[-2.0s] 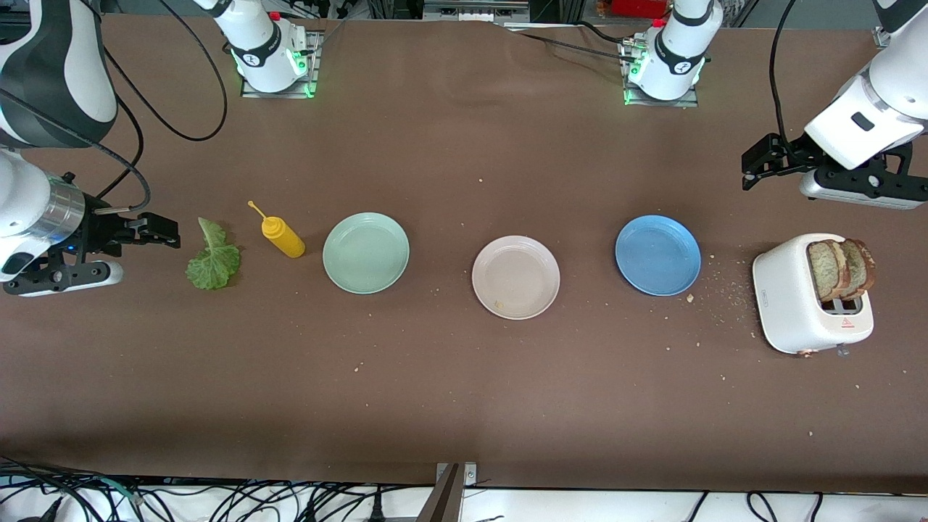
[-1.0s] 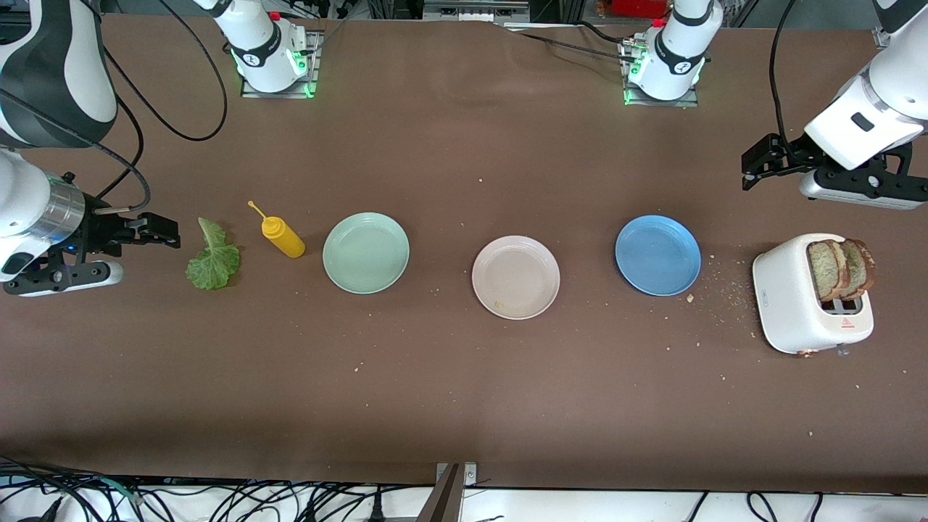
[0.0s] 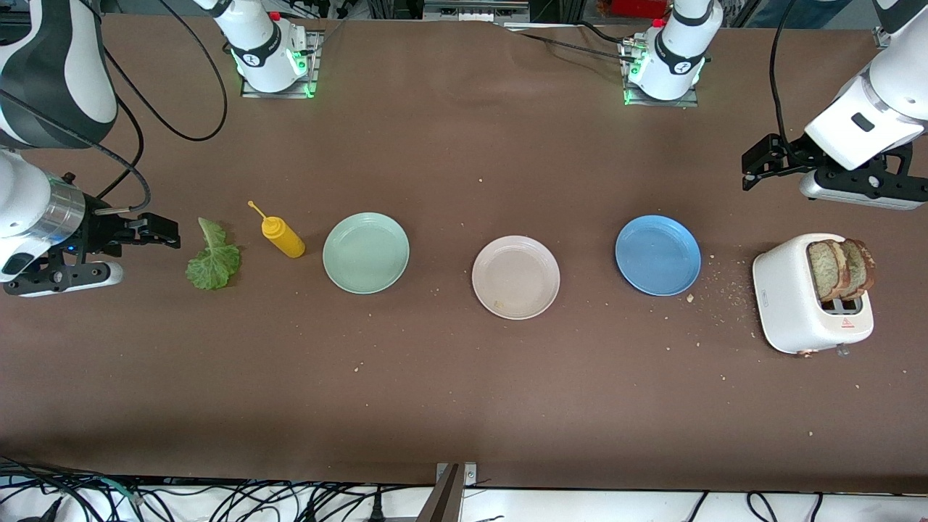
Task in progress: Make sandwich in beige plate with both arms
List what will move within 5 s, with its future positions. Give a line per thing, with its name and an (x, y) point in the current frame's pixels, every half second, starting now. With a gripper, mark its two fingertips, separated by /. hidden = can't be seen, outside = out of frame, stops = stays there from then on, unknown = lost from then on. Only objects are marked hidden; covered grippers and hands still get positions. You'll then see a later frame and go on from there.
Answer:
bread slice: (828, 271) (828, 271) (828, 271) (828, 271) (828, 271) (828, 271) (827, 269) (826, 263) (824, 257) (690, 239) (585, 244)
robot's left gripper: (747, 185)/(807, 193) (747, 185)/(807, 193) (751, 187)/(811, 195) (811, 234)/(872, 234) (823, 289)/(884, 290) (799, 286)/(849, 286) (809, 266)/(827, 266) (829, 258)/(836, 258) (848, 238)/(856, 239) (710, 231)/(716, 233) (573, 242)/(577, 243)
robot's right gripper: (122, 251)/(176, 243) (122, 251)/(176, 244) (122, 251)/(176, 244) (122, 251)/(176, 244) (123, 251)/(176, 244) (125, 253)/(178, 245) (142, 260)/(188, 239) (162, 275)/(188, 238) (204, 276)/(211, 235) (234, 269)/(232, 229) (262, 271)/(256, 232)

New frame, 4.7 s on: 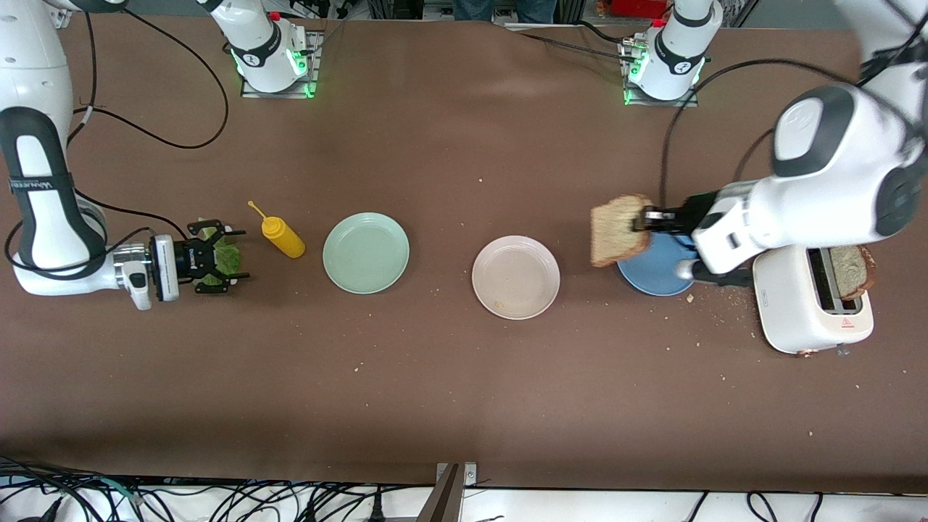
bread slice: (621, 231) (561, 252) (514, 271) (515, 280) stops
yellow mustard bottle: (281, 235) (281, 235) (281, 235) (281, 235) (288, 243) (313, 262) (352, 271) (399, 274) (418, 275) (432, 265) (439, 261)
robot's left gripper: (637, 224)/(642, 225) (550, 259)/(554, 260) (529, 271)/(532, 272) (527, 276)/(536, 282) (537, 270)/(559, 287) (600, 251)/(629, 275) (708, 230)/(754, 253) (731, 185)/(793, 196) (726, 185)/(784, 194) (741, 187)/(799, 193) (742, 187)/(800, 193)
robot's right gripper: (249, 271)/(245, 232) (269, 264)/(262, 226) (279, 251)/(270, 214) (292, 252)/(283, 215) (303, 248)/(300, 235) (325, 262)/(325, 260) (352, 272)/(352, 270) (384, 279)/(384, 277) (406, 277)/(407, 275) (424, 271)/(424, 269) (431, 268)/(432, 266)

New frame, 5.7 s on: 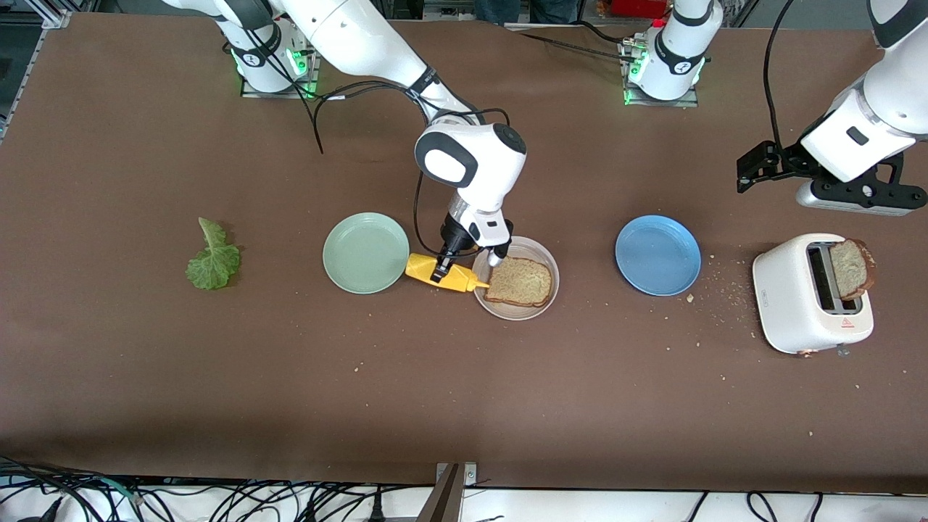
yellow mustard bottle: (442, 273) (407, 294) (344, 305) (282, 295) (276, 267) (284, 253) (282, 248) (280, 243) stops
robot's right gripper: (435, 278)/(436, 276) (397, 299)/(398, 297) (324, 301)/(325, 299) (278, 289)/(279, 286) (289, 259)/(289, 257) (298, 250)/(297, 248) (295, 246)/(294, 244) (295, 249)/(292, 237) (287, 262)/(279, 228) (251, 269)/(244, 233) (204, 288)/(204, 250)

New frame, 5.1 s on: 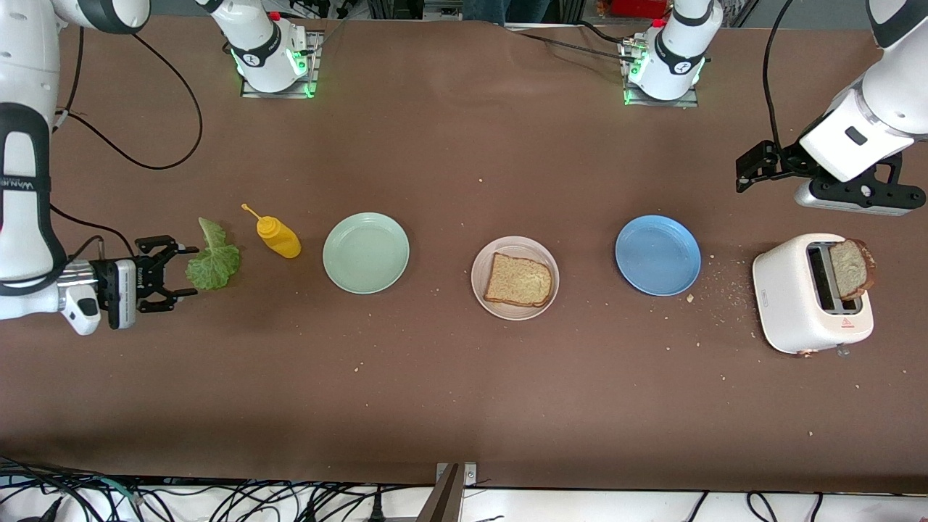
green lettuce leaf: (213, 258) (213, 258) (213, 258) (213, 258) (217, 255) (219, 253) (202, 262) (195, 265) (273, 253) (402, 261) (485, 286)
robot's right gripper: (197, 288)/(198, 250) (133, 280)/(160, 248) (165, 277)/(201, 256) (193, 265)/(227, 247) (205, 264)/(232, 250) (217, 261)/(224, 257) (207, 270)/(211, 268) (183, 279)/(187, 276) (262, 264)/(267, 263) (394, 262)/(398, 263) (477, 286)/(480, 288)

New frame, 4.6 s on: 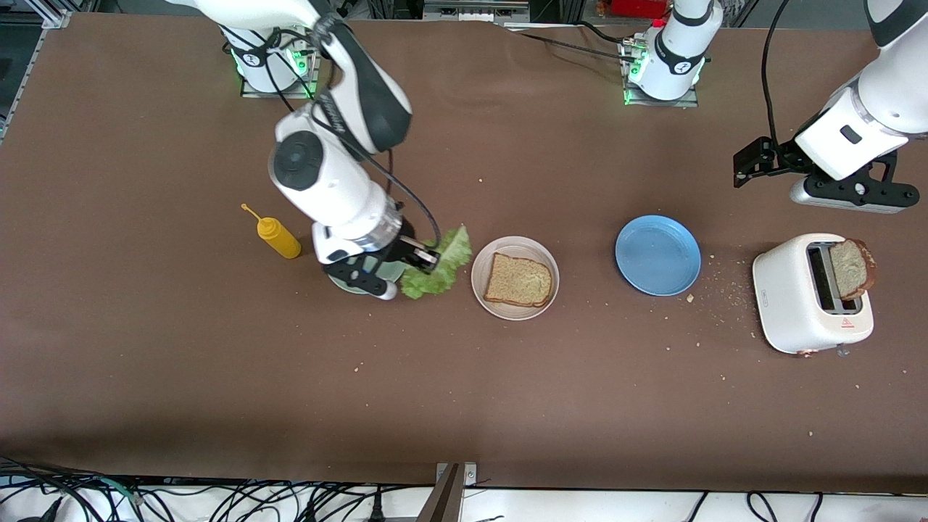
green lettuce leaf: (436, 265) (496, 289) (506, 282) stops
robot's right gripper: (421, 266)/(425, 268) (490, 287)/(493, 290) (498, 279)/(501, 281) (499, 274)/(501, 277) (494, 268)/(507, 281) (487, 260)/(511, 286) (425, 247)/(461, 269) (289, 253)/(338, 259) (220, 259)/(273, 253) (219, 254)/(272, 246) (216, 253)/(269, 246)

